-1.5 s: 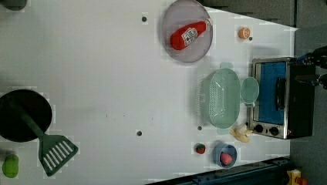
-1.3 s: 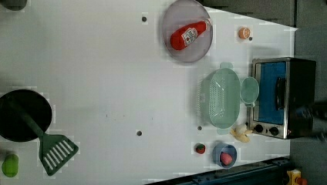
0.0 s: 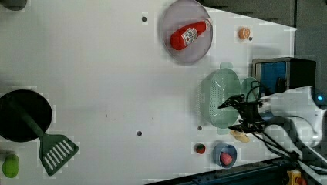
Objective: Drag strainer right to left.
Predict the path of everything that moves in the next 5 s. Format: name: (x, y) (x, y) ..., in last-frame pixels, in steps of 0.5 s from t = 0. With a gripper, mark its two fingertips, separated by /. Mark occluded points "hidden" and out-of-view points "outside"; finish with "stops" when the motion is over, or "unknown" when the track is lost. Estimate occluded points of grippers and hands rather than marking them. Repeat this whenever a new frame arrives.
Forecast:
green oval strainer: (221, 99) (221, 99) (215, 97) (208, 101) (197, 100) (178, 106) (162, 101) (151, 103) (141, 104) (134, 105) (128, 107)
black robot gripper: (218, 108)/(228, 128) (210, 89)/(214, 110) (205, 89)/(207, 111) (189, 93)/(193, 114) (184, 90)/(186, 112) (157, 94)/(161, 118) (146, 90)/(148, 115) (130, 88)/(132, 113) (121, 89)/(124, 114) (119, 91)/(125, 118) (126, 91)/(135, 118)

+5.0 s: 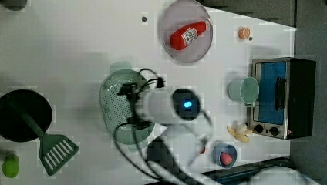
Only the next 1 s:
black robot gripper: (117, 94)/(126, 121) (228, 58)/(237, 88) outside

